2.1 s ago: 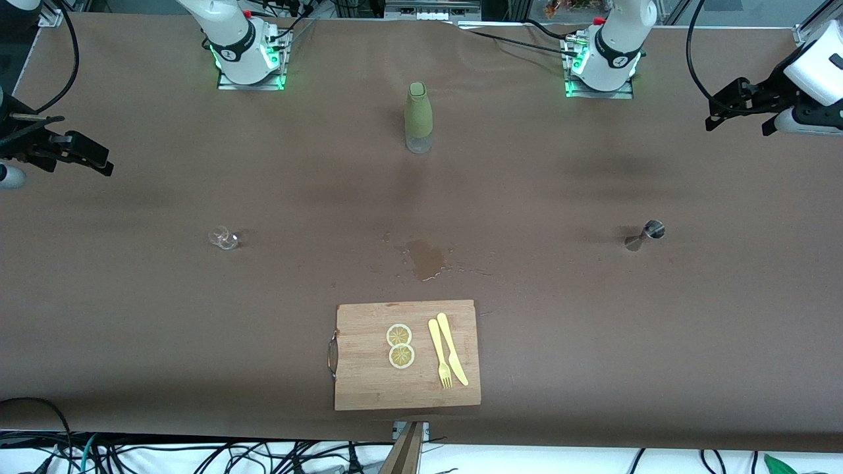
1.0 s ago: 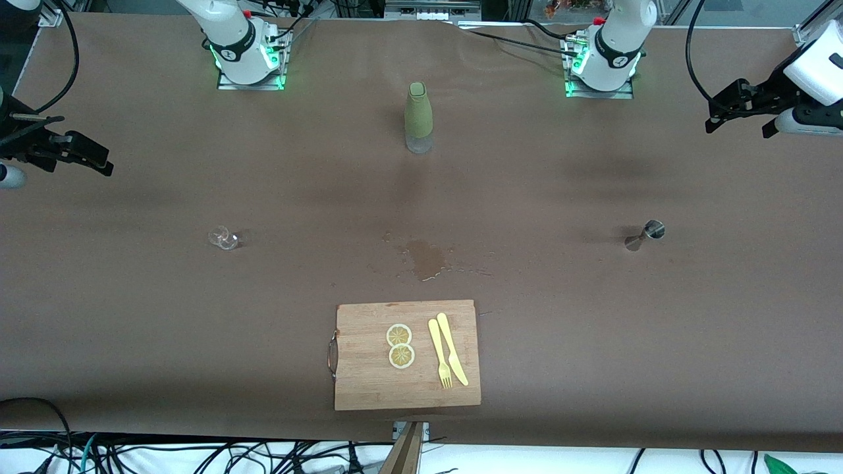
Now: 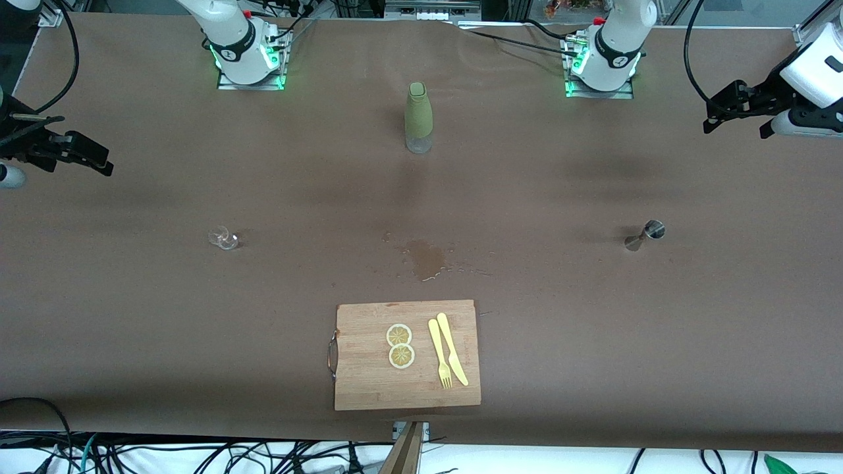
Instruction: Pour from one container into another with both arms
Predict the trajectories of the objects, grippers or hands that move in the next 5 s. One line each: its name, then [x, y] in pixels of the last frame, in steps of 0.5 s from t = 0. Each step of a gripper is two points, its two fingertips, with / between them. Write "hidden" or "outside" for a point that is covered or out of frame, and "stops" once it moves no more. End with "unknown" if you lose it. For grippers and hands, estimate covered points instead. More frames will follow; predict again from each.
robot's left gripper: [706, 128]/[758, 133] [711, 133]/[763, 137] [729, 139]/[780, 147] [740, 147]/[788, 163] [749, 156]/[789, 179] [732, 164]/[762, 193] [720, 176]/[740, 211] [690, 205]/[705, 240] [678, 213]/[693, 248] [667, 219]/[680, 253] [657, 227]/[671, 260]
robot's right gripper: [55, 167]/[107, 171] [55, 167]/[107, 171] [56, 168]/[108, 171] [64, 171]/[117, 168] [69, 179]/[120, 169] [73, 190]/[121, 168] [73, 198]/[115, 172] [83, 209]/[113, 176] [101, 221]/[120, 186] [115, 229]/[128, 194] [136, 239]/[143, 204]

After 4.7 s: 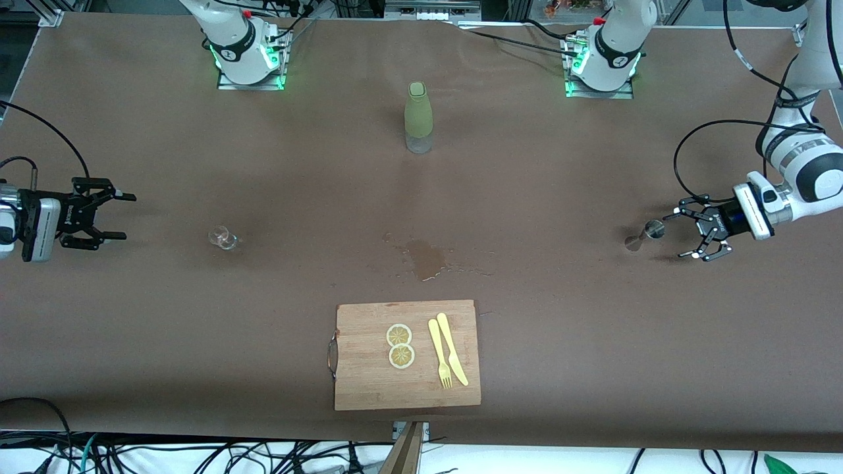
metal jigger: [645, 236] [645, 236] [645, 236] [645, 236] [642, 237] [639, 237] [614, 242] [592, 245] [575, 248] [559, 248] [542, 249]
robot's left gripper: [664, 222]/[678, 256] [653, 228]/[667, 261] [639, 229]/[651, 262] [627, 227]/[637, 258] [626, 240]/[628, 248] [624, 243]/[625, 246] [598, 249]/[598, 252] [571, 250]/[571, 254] [554, 254]/[554, 257] [539, 250]/[539, 254] [522, 252]/[522, 256]
robot's right gripper: [125, 234]/[134, 199] [148, 246]/[153, 210] [168, 257]/[172, 222] [185, 265]/[189, 230] [195, 267]/[199, 232] [198, 268]/[202, 233] [206, 270]/[210, 235] [210, 265]/[212, 231] [215, 258]/[216, 225] [225, 252]/[224, 220] [231, 250]/[230, 222]

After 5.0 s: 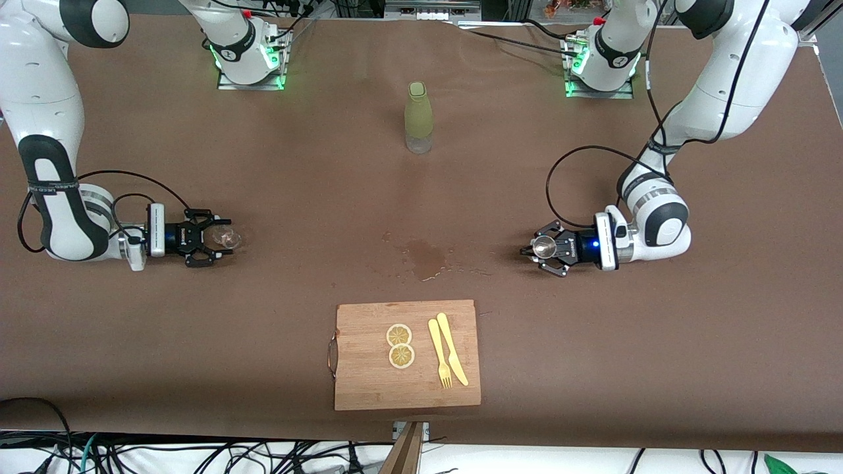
small clear glass: [228, 238] [229, 241] [241, 245] [258, 248] [294, 245] [325, 239] [348, 235] hidden hidden hidden hidden
metal jigger: [540, 249] [520, 245] [511, 245] [496, 245] [467, 244] [446, 240] [432, 240] [428, 242] [427, 243] [426, 243] hidden
robot's left gripper: [519, 251]/[519, 255] [498, 245]/[498, 248] [493, 244]/[493, 247] [476, 245]/[476, 249] [449, 243]/[449, 246] [431, 242]/[431, 245] [420, 240]/[420, 244] [413, 243]/[413, 246] [406, 243]/[407, 246] stops
robot's right gripper: [231, 250]/[230, 223] [231, 249]/[230, 232] [243, 254]/[241, 236] [263, 258]/[261, 238] [296, 255]/[297, 234] [321, 249]/[325, 228] [341, 242]/[347, 221] [362, 237]/[369, 217] [375, 237]/[383, 217] [381, 238]/[389, 220] [386, 235]/[393, 216]

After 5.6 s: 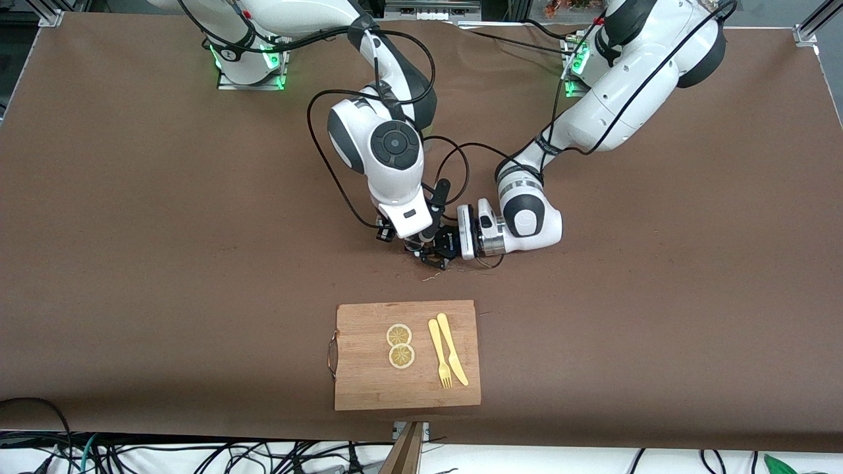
small clear glass: hidden hidden hidden hidden hidden hidden hidden [293, 255] [251, 239] [229, 231] [226, 231]
metal jigger: hidden hidden hidden hidden hidden hidden hidden [497, 294] [572, 306] [630, 285] [652, 263]
robot's left gripper: [404, 248]/[404, 251] [404, 247]/[405, 250] [403, 248]/[404, 251] [403, 248]/[404, 251] [403, 248]/[404, 251] [403, 248]/[403, 251] [407, 260]/[408, 263] [486, 309]/[488, 312] [556, 316]/[558, 319] [624, 290]/[625, 294] [640, 265]/[641, 269]
robot's right gripper: [390, 234]/[397, 216] [391, 239]/[398, 221] [392, 241]/[399, 223] [396, 241]/[402, 223] [394, 242]/[401, 224] [386, 250]/[394, 232] [344, 264]/[351, 243] [294, 264]/[297, 244] [256, 248]/[256, 228] [229, 238]/[228, 220] [230, 237]/[230, 220]

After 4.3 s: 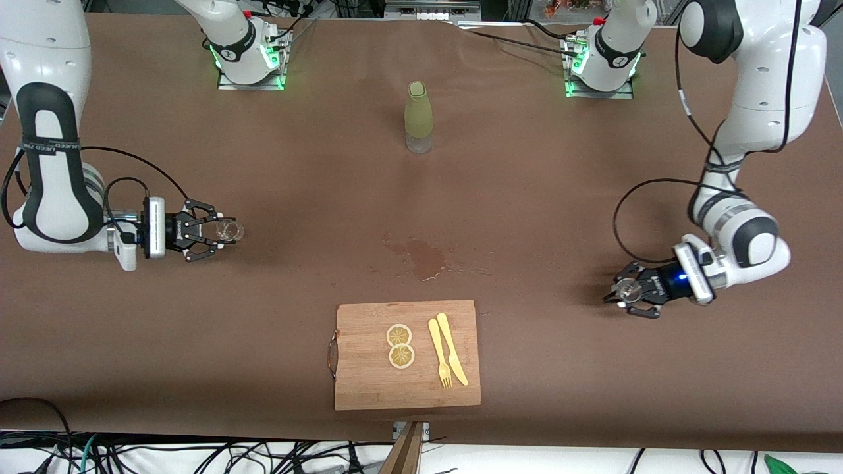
metal jigger: [623, 292] [645, 270] [659, 253] stops
robot's left gripper: [603, 300]/[605, 304] [637, 272]/[639, 275] [637, 260]/[638, 263] [631, 256]/[633, 261] [629, 253]/[633, 263] [631, 245]/[641, 270] [646, 237]/[658, 270] [681, 225]/[692, 259] [727, 218]/[743, 255] [753, 211]/[772, 247] [753, 206]/[783, 232]
robot's right gripper: [234, 240]/[234, 221] [229, 236]/[228, 219] [229, 240]/[228, 222] [216, 247]/[215, 214] [184, 241]/[183, 207] [149, 230]/[151, 193] [133, 219]/[144, 181] [147, 206]/[174, 171] [171, 191]/[211, 168] [165, 167]/[214, 163] [99, 148]/[151, 153]

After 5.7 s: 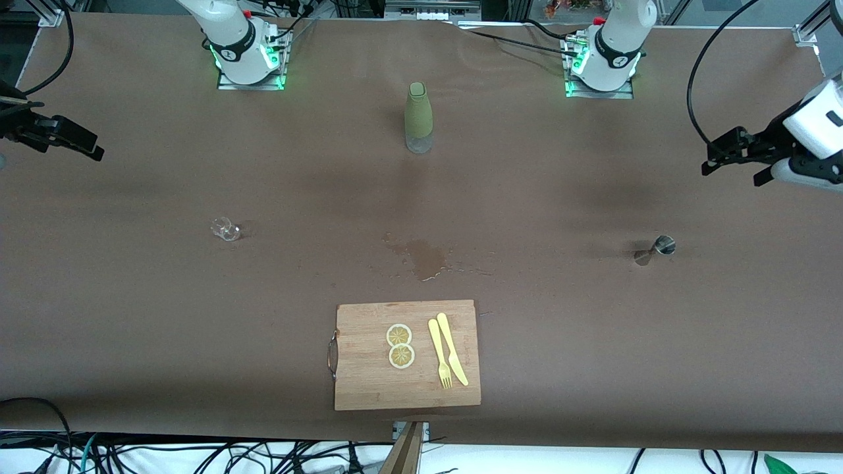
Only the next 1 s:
robot's left gripper: [707, 170]/[755, 180] [734, 158]/[786, 163] [729, 157]/[780, 160]
robot's right gripper: [47, 149]/[98, 157] [34, 162]/[86, 169] [38, 168]/[89, 175]

